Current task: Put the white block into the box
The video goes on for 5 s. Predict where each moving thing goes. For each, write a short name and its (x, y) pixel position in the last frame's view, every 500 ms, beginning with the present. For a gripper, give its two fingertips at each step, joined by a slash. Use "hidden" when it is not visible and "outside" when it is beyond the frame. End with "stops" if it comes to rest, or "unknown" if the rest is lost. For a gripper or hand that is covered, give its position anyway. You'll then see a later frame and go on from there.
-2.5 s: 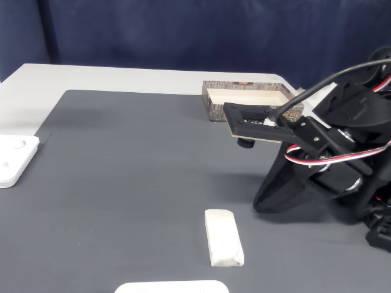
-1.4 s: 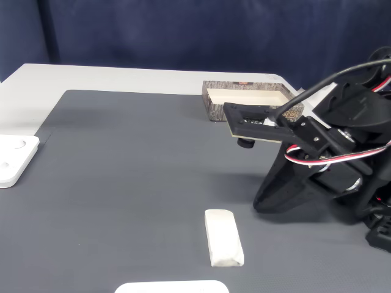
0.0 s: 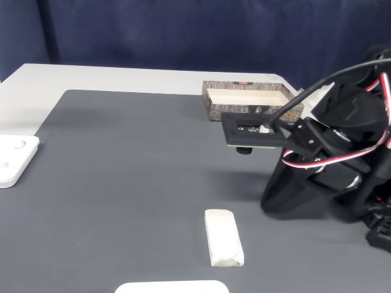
gripper: (265, 210)/(265, 210) (254, 193)/(254, 193) (237, 188)/(237, 187) (222, 195)/(222, 194) (216, 212)/(216, 212) (231, 219)/(230, 218) (231, 220)/(230, 219) (219, 215)/(219, 215) (213, 208)/(213, 208) (212, 205)/(212, 205) (208, 202)/(209, 202)

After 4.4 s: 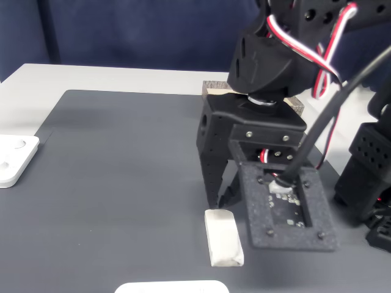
gripper: (212, 206)/(213, 206) (208, 202)/(209, 202) (208, 203)/(209, 204) (208, 209)/(243, 213) (210, 213)/(252, 214) (195, 218)/(238, 218) (191, 222)/(234, 221) (195, 228)/(234, 225) (197, 231)/(233, 228) (193, 235)/(227, 232) (195, 238)/(216, 235)

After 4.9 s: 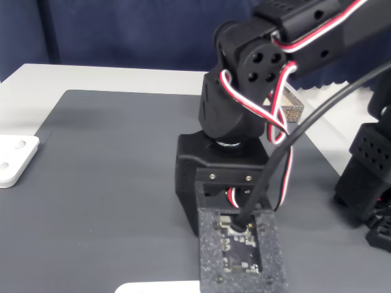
white block: hidden hidden hidden hidden (225, 155) (239, 137) (246, 108) (256, 87) (256, 86) (250, 92) (246, 95)
gripper: (194, 238)/(221, 234) (205, 237)/(222, 234) (219, 230)/(235, 225) (207, 178)/(222, 176) (216, 153)/(230, 153) (228, 135)/(241, 137) (241, 105)/(252, 109) (247, 71)/(255, 77) (251, 78)/(257, 83) (243, 81)/(248, 87) (239, 85)/(244, 91)

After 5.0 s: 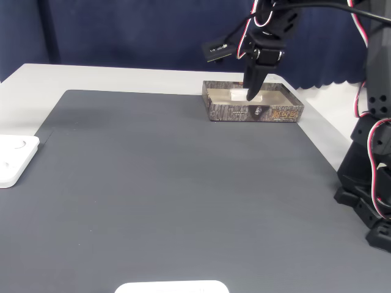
white block: (246, 95) (244, 95) (243, 100) (242, 103) (242, 103) (242, 103) (242, 103) hidden hidden hidden hidden
gripper: (239, 85)/(244, 91) (237, 85)/(243, 91) (237, 88)/(245, 95) (236, 86)/(253, 102) (237, 56)/(255, 75) (220, 60)/(238, 72) (206, 81)/(220, 85) (201, 142)/(204, 139) (215, 197)/(215, 196) (239, 192)/(239, 191) (245, 193)/(245, 193)

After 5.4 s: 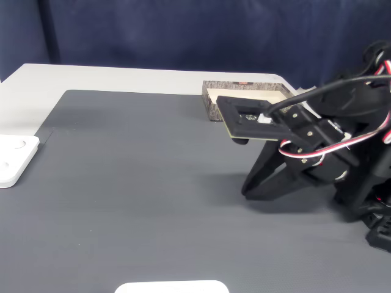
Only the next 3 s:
gripper: (247, 196)/(247, 196) (250, 199)/(250, 199) (257, 205)/(257, 204) (258, 206)/(258, 205) (263, 217)/(263, 216) stops

